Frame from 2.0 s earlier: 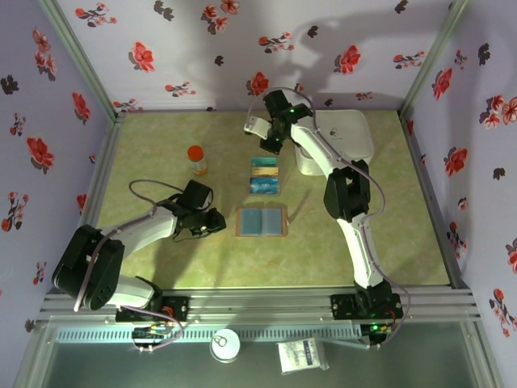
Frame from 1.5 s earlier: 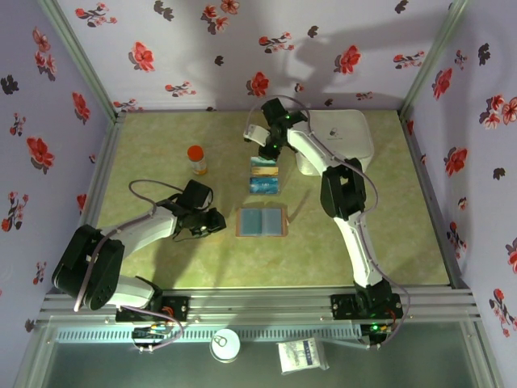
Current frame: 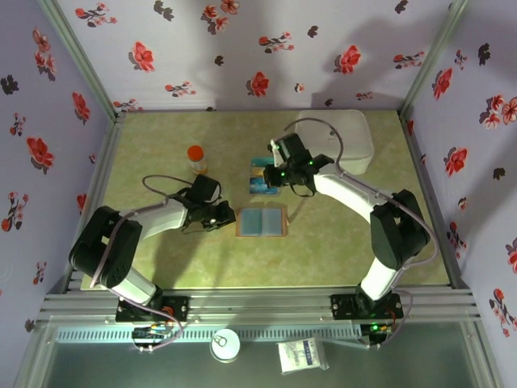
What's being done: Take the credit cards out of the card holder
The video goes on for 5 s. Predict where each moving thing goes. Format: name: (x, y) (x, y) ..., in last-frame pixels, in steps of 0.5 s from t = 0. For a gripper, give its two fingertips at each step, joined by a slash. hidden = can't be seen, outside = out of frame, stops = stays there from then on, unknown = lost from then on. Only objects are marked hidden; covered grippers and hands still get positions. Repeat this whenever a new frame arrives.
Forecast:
robot's left gripper: (233, 221)/(234, 220) (238, 221)/(238, 221) (239, 223)/(239, 223) (239, 223)/(239, 223) (238, 223)/(238, 223) (238, 223)/(238, 223) (237, 223)/(237, 223) (236, 223)/(236, 223) (236, 223)/(236, 223) (233, 222)/(233, 222) (239, 211)/(242, 209)
robot's right gripper: (266, 178)/(268, 177) (263, 213)/(266, 213) (255, 219)/(260, 220) (251, 219)/(255, 220) (254, 220)/(259, 221) (260, 221)/(264, 222) (259, 218)/(262, 219) (252, 222)/(256, 223) (257, 222)/(261, 223) stops

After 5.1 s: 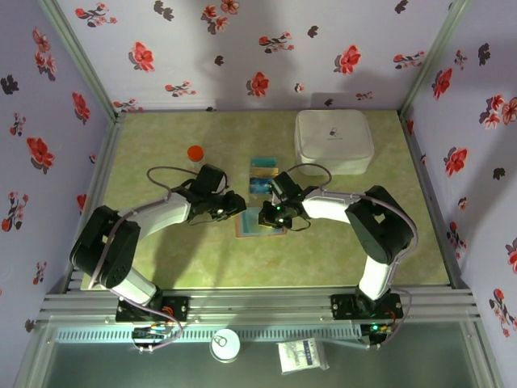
robot's left gripper: (241, 211)/(245, 209) (245, 217)/(250, 214) (248, 217)/(251, 216) (249, 216)/(252, 214) (262, 210)/(265, 208) (274, 209)/(279, 207) (272, 208)/(278, 206) (272, 213)/(279, 210) (269, 206)/(277, 203) (248, 214)/(254, 211) (237, 222)/(241, 220)
robot's right gripper: (261, 223)/(264, 224) (261, 223)/(263, 224) (261, 223)/(263, 224) (260, 211)/(264, 212) (275, 209)/(279, 211) (283, 210)/(287, 211) (283, 210)/(288, 212) (284, 211)/(288, 213) (278, 216)/(283, 218) (260, 220)/(265, 221) (261, 225)/(266, 226)

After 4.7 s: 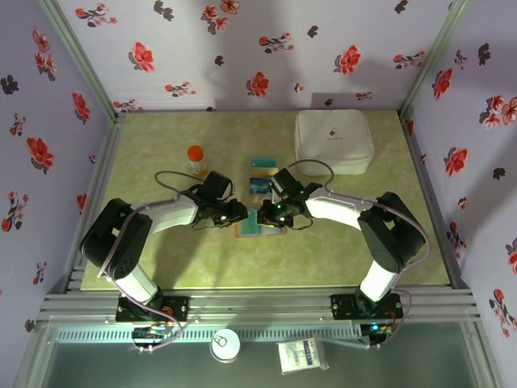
robot's left gripper: (242, 219)/(246, 217) (236, 222)/(240, 220) (235, 221)/(238, 220) (233, 216)/(236, 215) (234, 216)/(237, 215) (234, 216)/(237, 215) (237, 217)/(238, 217) (240, 220)/(240, 220) (239, 220)/(239, 220) (239, 221)/(239, 221) (243, 218)/(243, 218)
robot's right gripper: (260, 222)/(264, 223) (262, 225)/(267, 226) (262, 223)/(268, 224) (259, 218)/(264, 219) (266, 216)/(274, 218) (268, 219)/(276, 221) (258, 216)/(264, 217) (249, 218)/(254, 219) (252, 220)/(257, 221) stops

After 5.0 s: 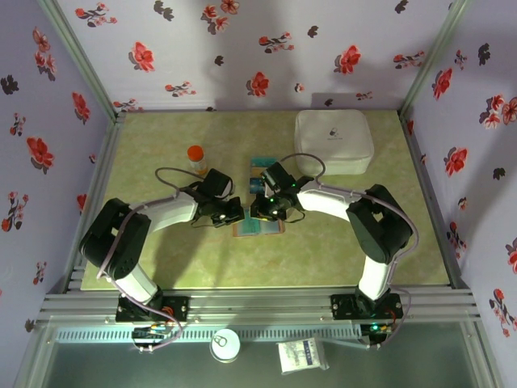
teal credit card: (251, 220) (251, 220) (251, 220) (250, 221) (250, 221) (251, 221) (255, 221) (261, 221) (265, 220) stops
robot's right gripper: (253, 216)/(258, 217) (253, 217)/(258, 218) (253, 219)/(259, 220) (252, 219)/(258, 221) (253, 219)/(256, 220) (254, 219)/(255, 219) (263, 219)/(264, 219) (266, 217)/(267, 218) (269, 217)/(270, 218) stops

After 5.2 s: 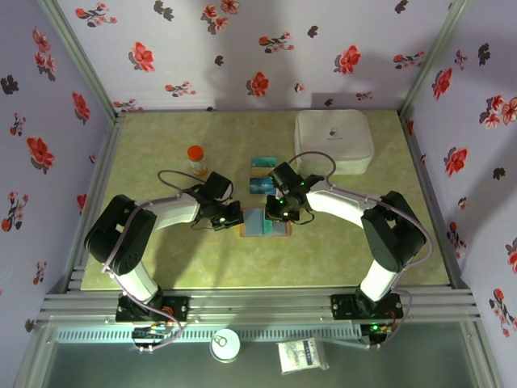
teal credit card: (268, 221) (268, 220) (274, 203) (279, 186) (272, 169) (263, 159) stops
robot's left gripper: (242, 222)/(242, 222) (241, 224)/(241, 224) (240, 224)/(240, 224) (238, 221)/(240, 221) (228, 220)/(230, 220) (218, 223)/(220, 222) (215, 225)/(217, 224) (190, 213)/(204, 207) (152, 206)/(179, 196) (130, 193)/(160, 187) (132, 185)/(161, 180)
robot's right gripper: (269, 218)/(271, 218) (270, 217)/(270, 217) (272, 202)/(273, 202) (288, 185)/(288, 185) (272, 159)/(272, 159) (267, 157)/(267, 157) (268, 161)/(268, 157) (282, 162)/(289, 151) (311, 183)/(334, 168) (340, 191)/(368, 188) (343, 178)/(371, 180)

